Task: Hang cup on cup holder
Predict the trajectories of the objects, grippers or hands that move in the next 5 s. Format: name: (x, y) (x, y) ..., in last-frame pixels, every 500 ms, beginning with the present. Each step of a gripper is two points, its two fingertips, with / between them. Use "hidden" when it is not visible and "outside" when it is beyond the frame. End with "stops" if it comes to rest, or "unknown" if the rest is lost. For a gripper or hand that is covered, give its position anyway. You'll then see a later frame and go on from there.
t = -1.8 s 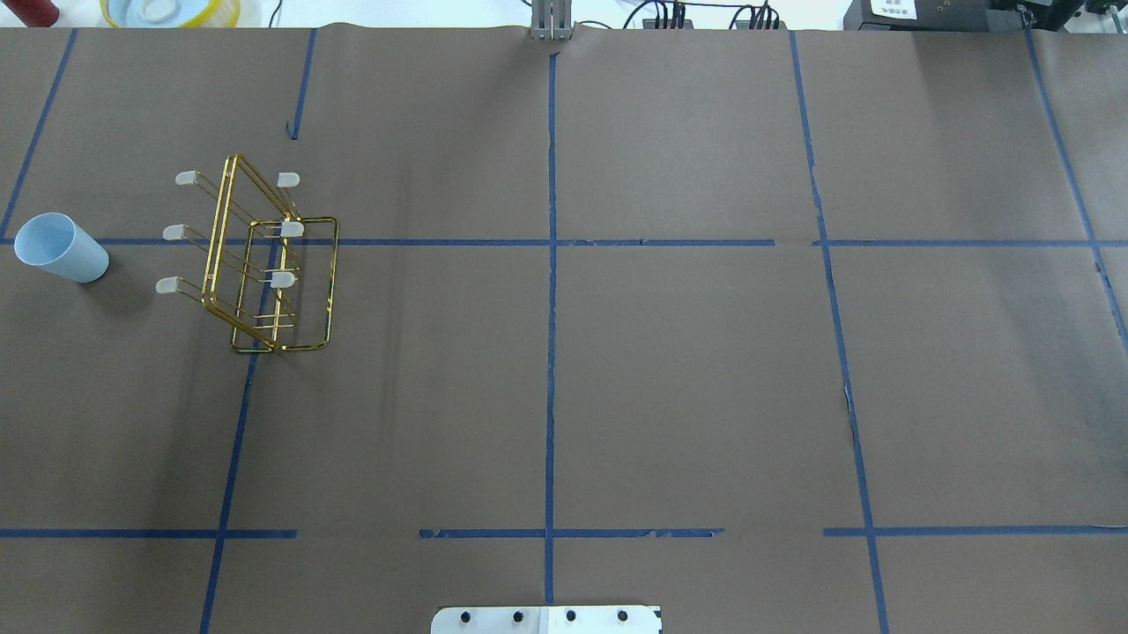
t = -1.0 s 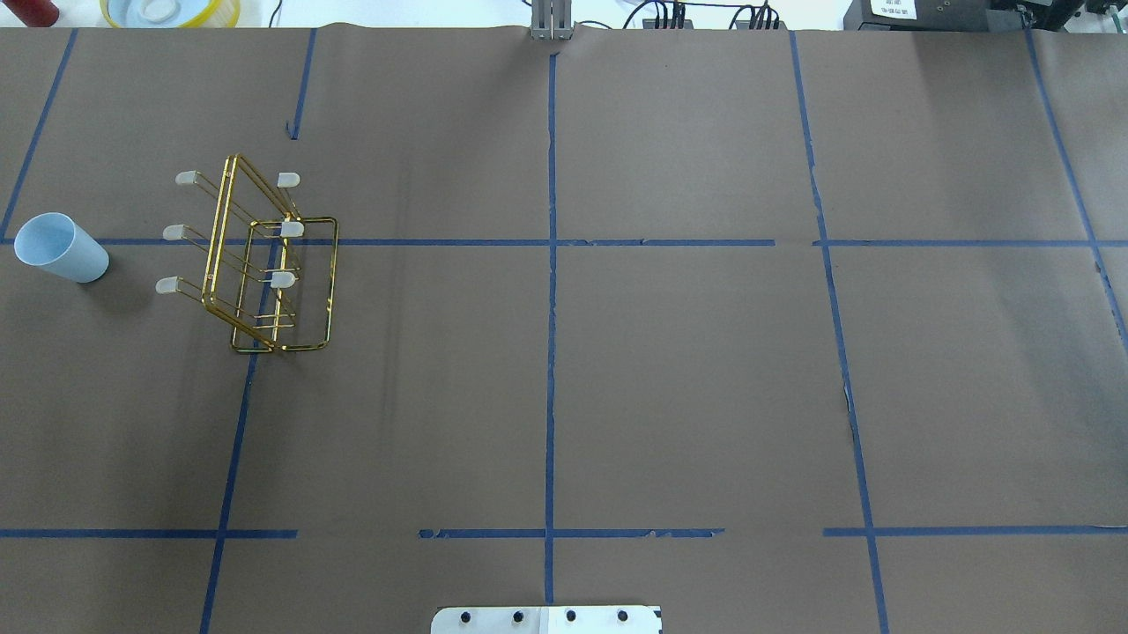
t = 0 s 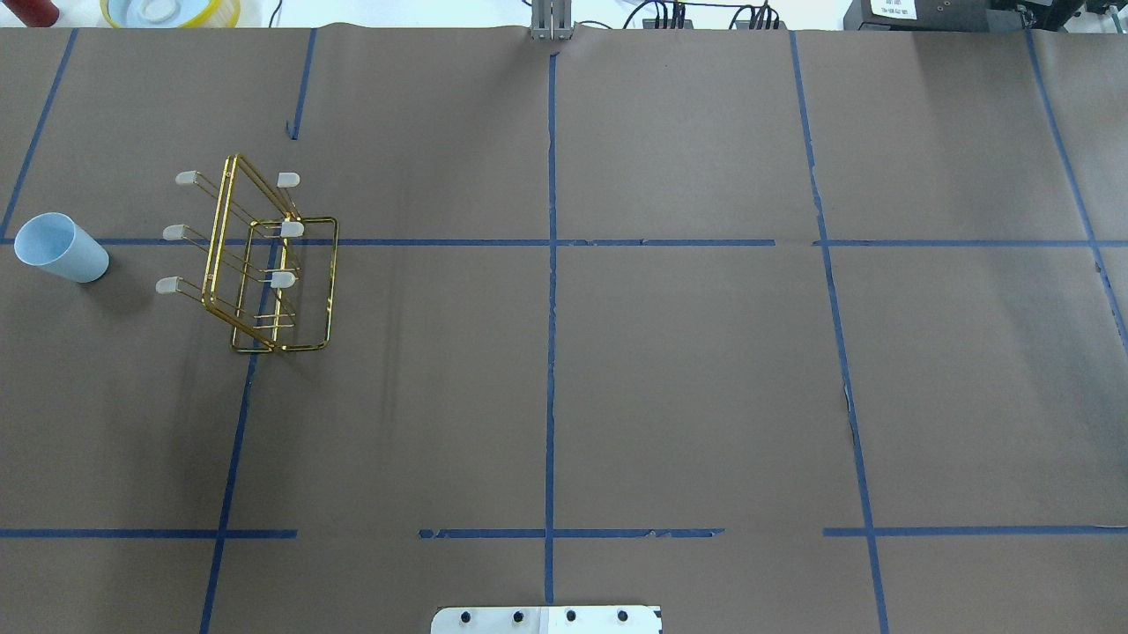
robot's left gripper: outside outside/(66, 268) (14, 292)/(81, 263) (3, 290)/(70, 260) (17, 284)/(81, 255) (21, 274)/(85, 245) (21, 268)/(85, 240) (33, 268)/(97, 240) (43, 274)/(106, 247) (40, 277)/(103, 251) (33, 272)/(96, 245)

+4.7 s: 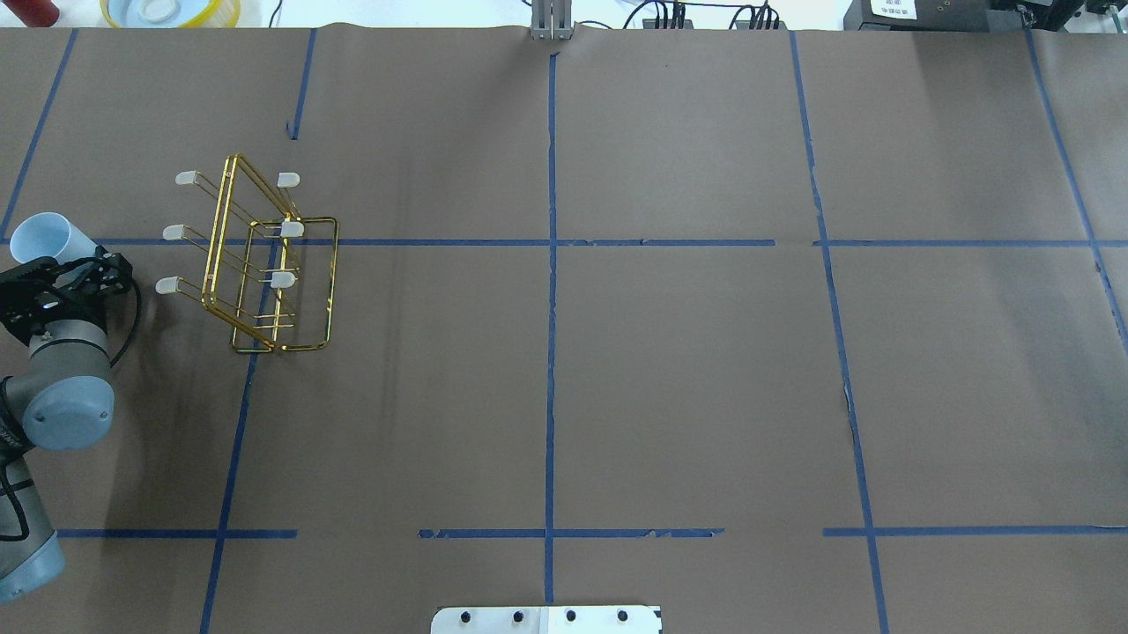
light blue cup: (58, 247) (56, 246) (54, 245) (45, 242) hidden hidden hidden hidden (2, 190) (0, 207) (7, 226)
robot's left gripper: (38, 276)/(101, 250) (29, 268)/(93, 241) (25, 259)/(88, 231) (26, 255)/(83, 230) (15, 220)/(59, 198) outside outside outside (11, 204)/outside (25, 226)/outside (12, 224)/outside

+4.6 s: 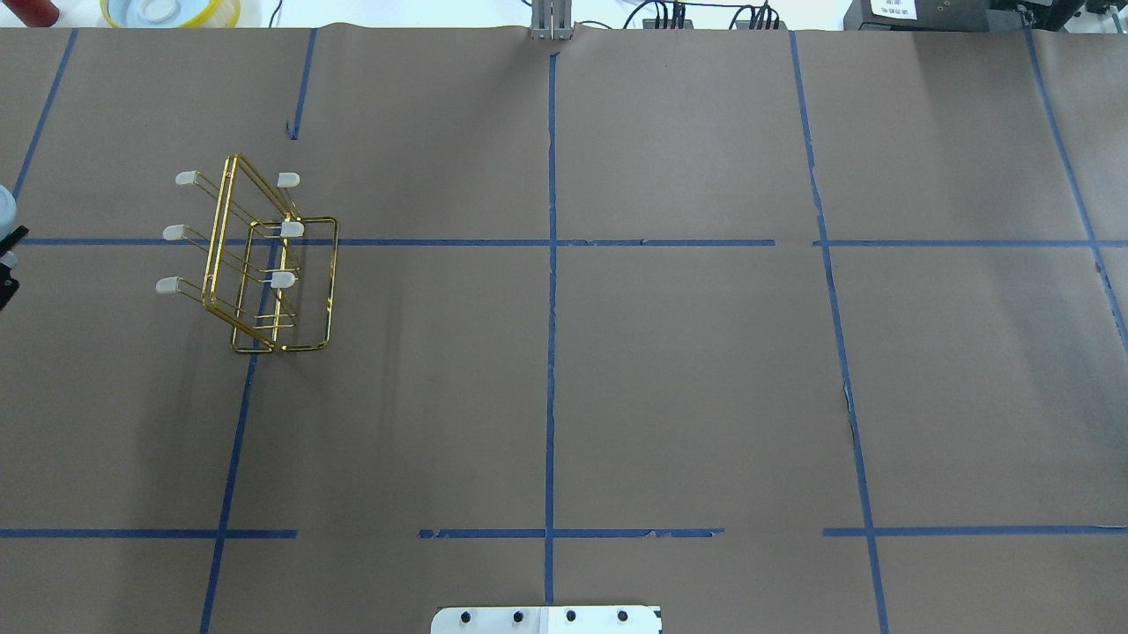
light blue cup: (0, 210) (8, 229) (16, 249) (56, 259) (94, 265) (110, 259) (123, 251) (140, 246) (159, 264) (177, 283) (190, 296)
robot's left gripper: (22, 226)/outside (14, 227)/outside (46, 242)/outside (98, 246)/(33, 238) (138, 251)/(76, 244) (146, 247)/(85, 241) (166, 230)/(104, 224) (178, 227)/(118, 220) (182, 231)/(123, 223) (193, 237)/(112, 225) (187, 219)/(99, 201)

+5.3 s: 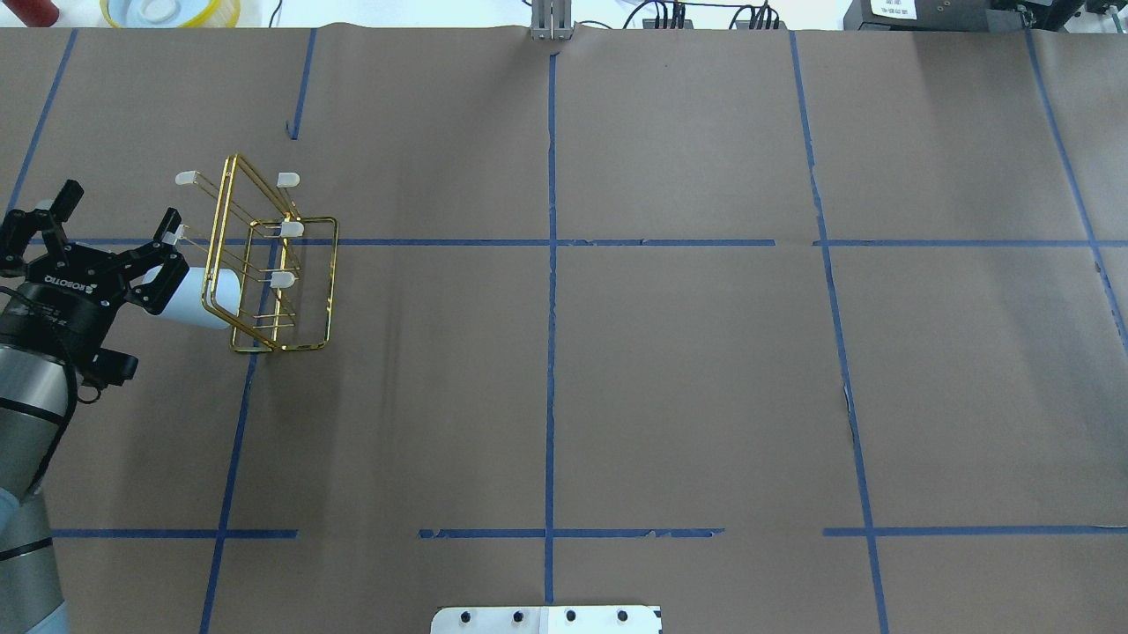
robot's left gripper: (171, 213)/(78, 185) (126, 230)/(33, 177) (69, 223)/(12, 156) outside outside outside outside outside outside outside outside

